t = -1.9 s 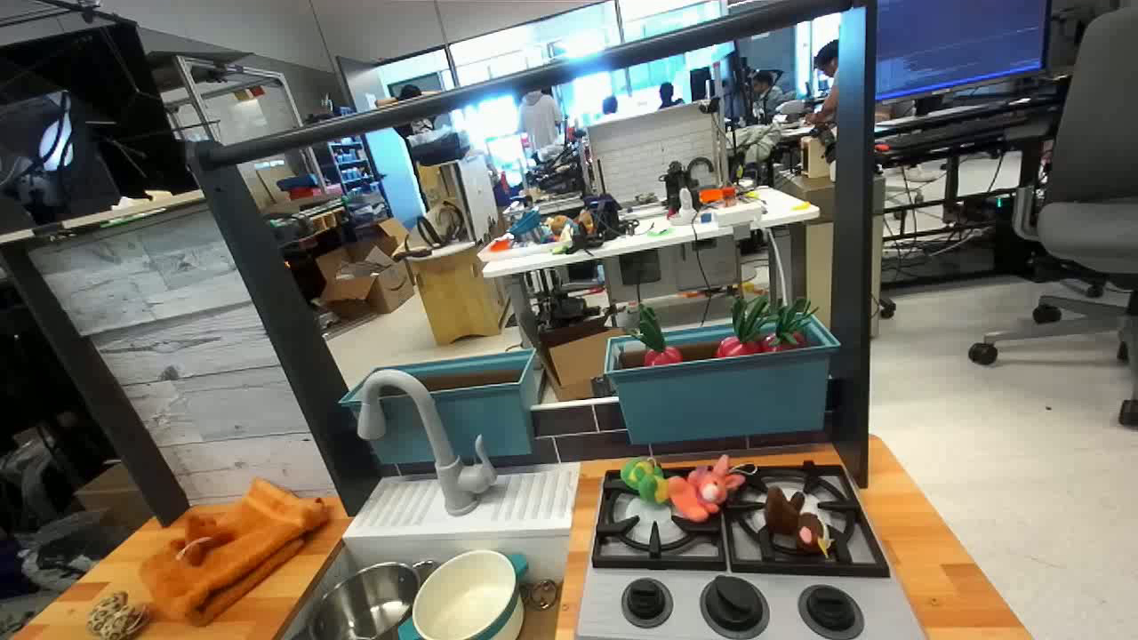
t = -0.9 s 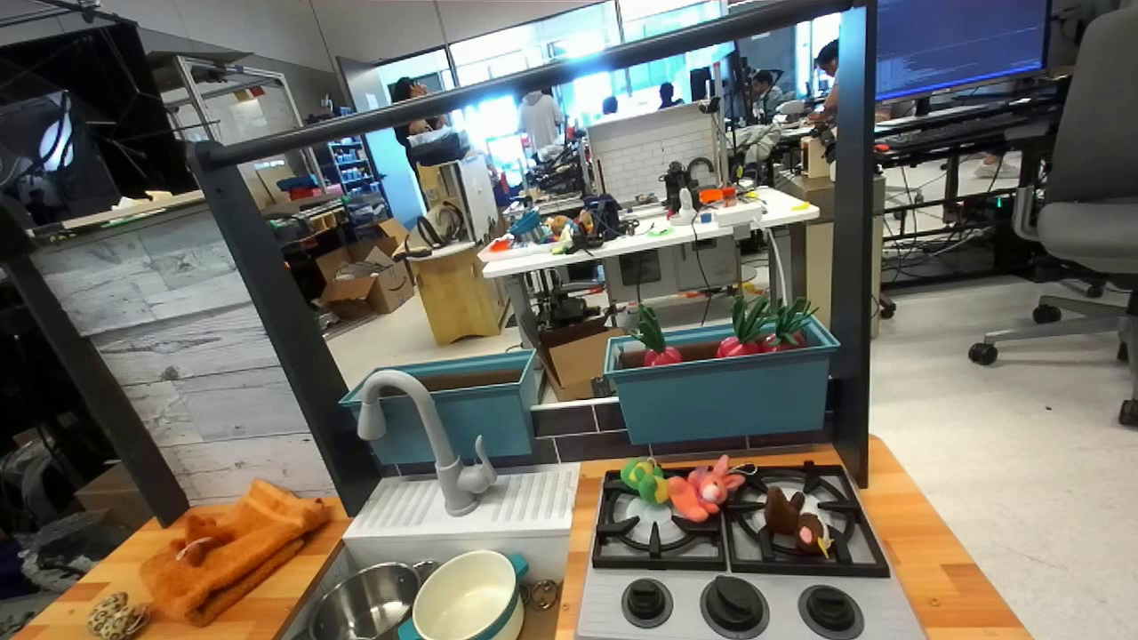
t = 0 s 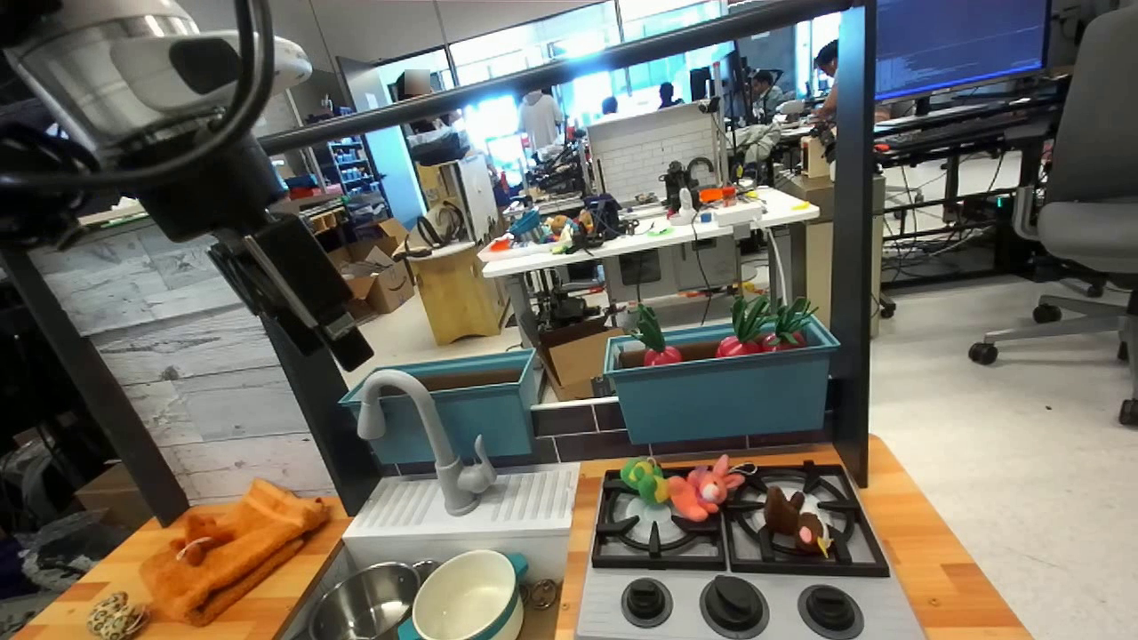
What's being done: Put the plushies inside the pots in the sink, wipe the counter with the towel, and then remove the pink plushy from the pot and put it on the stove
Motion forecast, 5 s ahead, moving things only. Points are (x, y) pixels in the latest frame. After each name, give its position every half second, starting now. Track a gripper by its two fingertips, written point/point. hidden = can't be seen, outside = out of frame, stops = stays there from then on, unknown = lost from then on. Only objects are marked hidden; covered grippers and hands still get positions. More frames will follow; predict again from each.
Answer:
green and yellow plushy: (644, 480) (644, 480) (644, 480) (644, 480) (644, 480) (644, 480) (644, 480) (644, 480) (643, 480) (640, 482) (613, 443)
gripper: (364, 359)/(322, 349) (554, 380)/(508, 345) (690, 410)/(638, 371) (692, 481)/(629, 450) (709, 491)/(644, 470) (691, 492)/(613, 496) (661, 508)/(591, 515) (650, 455)/(590, 445) (668, 472)/(619, 457) (661, 483)/(636, 474) (618, 437)/(609, 434)

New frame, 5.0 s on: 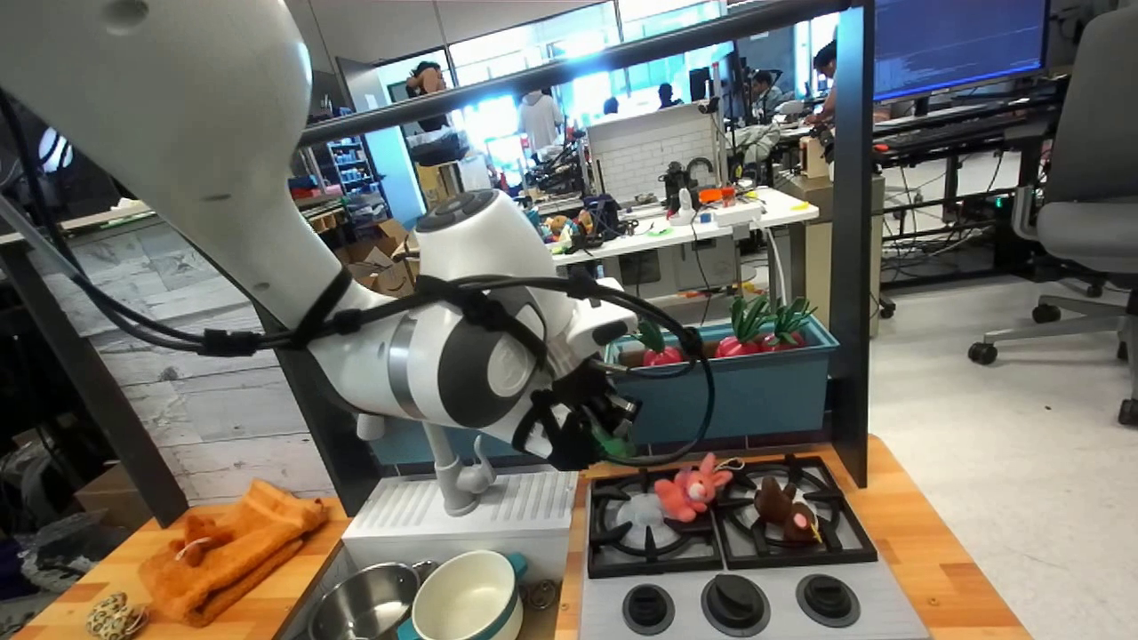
green and yellow plushy: (613, 443) (525, 489) (471, 560) (463, 607) stops
pink plushy: (692, 489) (692, 489) (692, 489) (692, 489) (692, 489) (696, 489) (696, 489) (699, 494) (701, 503) (708, 524) (704, 514)
gripper: (618, 437)/(609, 434) (538, 478)/(528, 474) (469, 560)/(459, 556) (480, 572)/(442, 555) (635, 493)/(575, 460) (759, 505)/(702, 467) (735, 499)/(710, 481) (725, 478)/(698, 459) (708, 489)/(693, 478) (724, 516)/(679, 484) (714, 554)/(673, 519)

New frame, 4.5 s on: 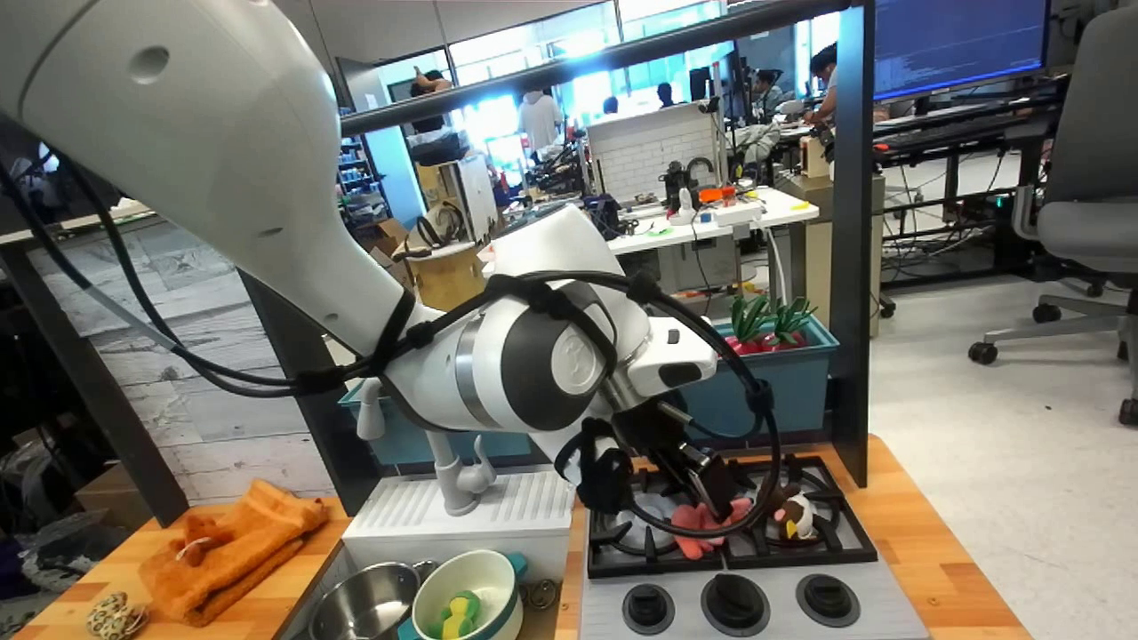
pink plushy: (708, 524) (704, 515) (701, 506) (699, 500) (700, 500) (697, 501) (692, 503) (553, 528) (367, 561) (268, 583) (340, 582)
gripper: (723, 513)/(680, 482) (715, 554)/(672, 518) (687, 528)/(672, 515) (666, 510)/(665, 509) (690, 477)/(666, 459) (724, 518)/(675, 479) (708, 509)/(685, 491) (589, 481)/(579, 475) (359, 523)/(349, 518) (275, 588)/(264, 584) (369, 576)/(349, 571)

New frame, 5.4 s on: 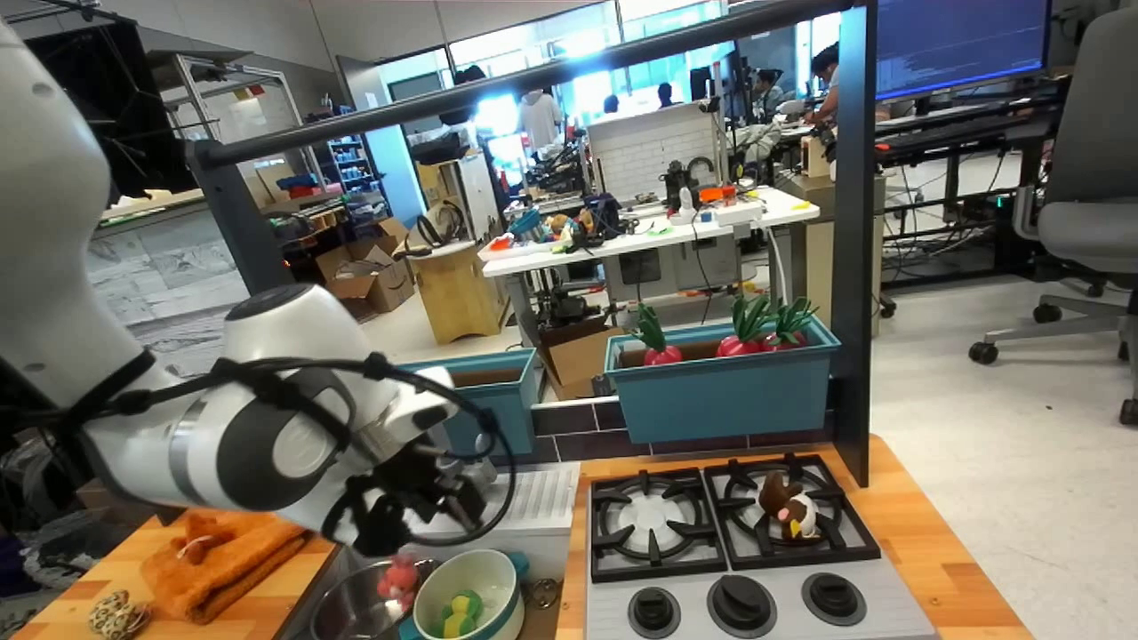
brown and white plushy: (784, 507) (784, 507) (784, 507) (779, 499) (763, 485) (761, 489) (772, 509) (764, 526) (765, 539) stops
gripper: (476, 530)/(433, 519) (691, 438)/(628, 424) (819, 503)/(754, 463) (806, 506)/(772, 478) (787, 465)/(786, 464) (766, 480)/(753, 467) (790, 486)/(750, 448) (769, 502)/(724, 458) (764, 538)/(721, 492) (780, 553)/(736, 506) (775, 557)/(756, 535)

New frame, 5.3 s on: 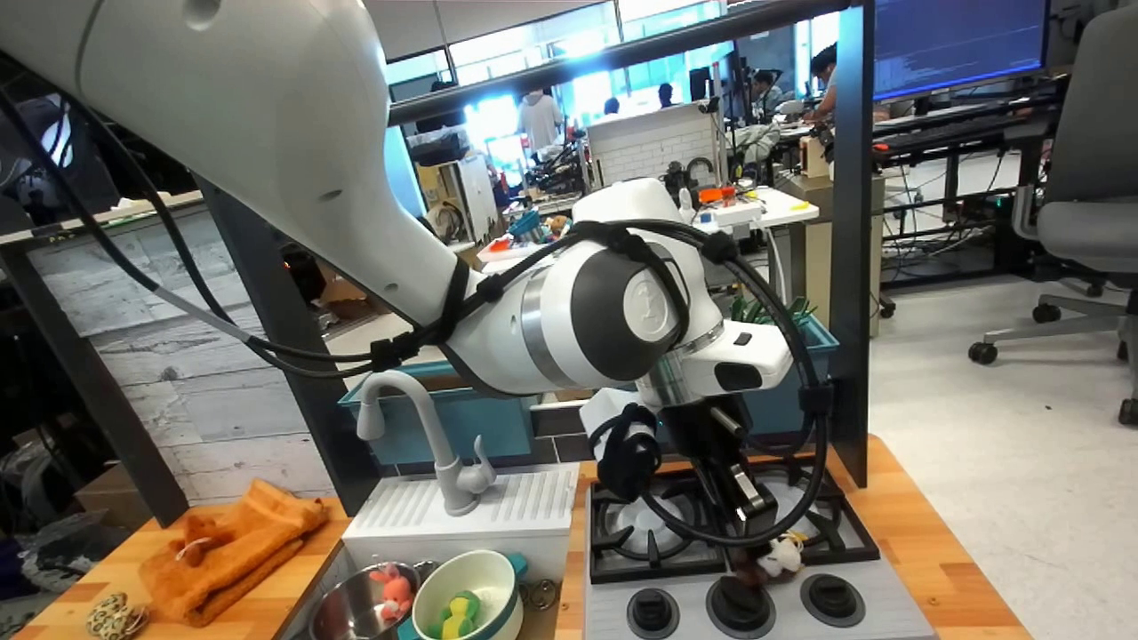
brown and white plushy: (763, 556) (650, 517) (492, 505) (401, 533) (434, 569) (488, 603) stops
gripper: (763, 552)/(759, 547) (650, 501)/(648, 499) (472, 501)/(468, 499) (398, 541)/(394, 540) (417, 547)/(395, 538) (377, 564)/(320, 550) (186, 589)/(104, 600) (130, 602)/(42, 620) (154, 575)/(71, 594) (177, 584)/(104, 592) (158, 590)/(87, 595)

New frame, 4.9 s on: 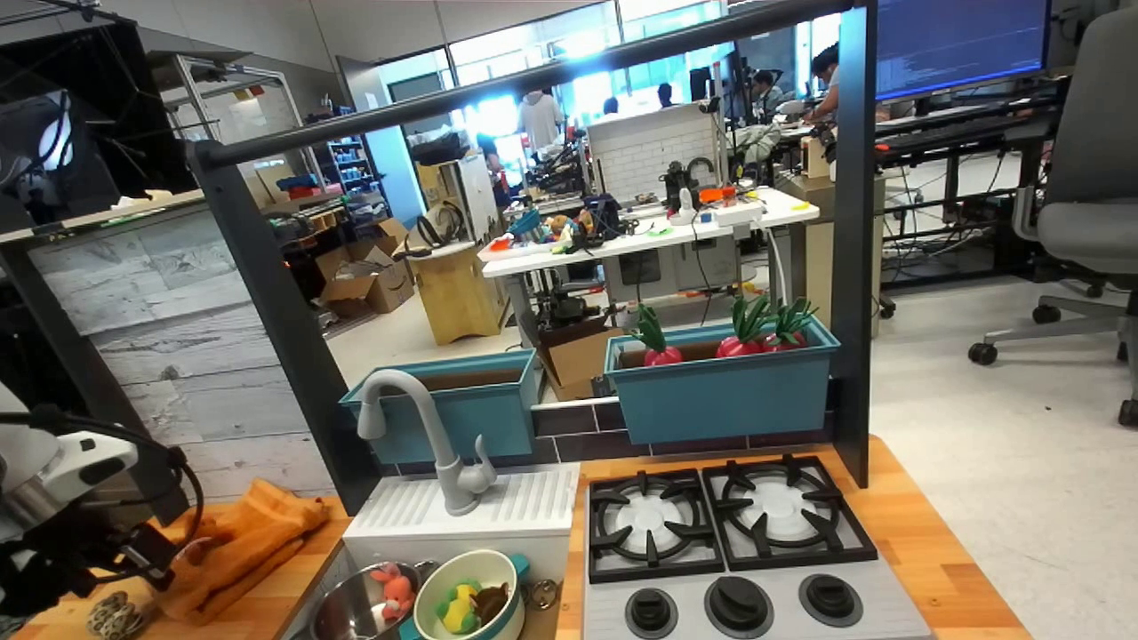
leopard-spotted plushy: (117, 617) (117, 617) (116, 619) (117, 617) (140, 564) (294, 517) (363, 567) (381, 616) stops
gripper: (166, 583)/(94, 590) (136, 620)/(66, 623) (130, 620)/(58, 624) (134, 628)/(102, 631) (150, 576)/(142, 576) (314, 529)/(308, 528) (351, 592)/(343, 587) (338, 565)/(310, 559) (221, 518)/(165, 513) (196, 523)/(132, 519) (211, 540)/(152, 540)

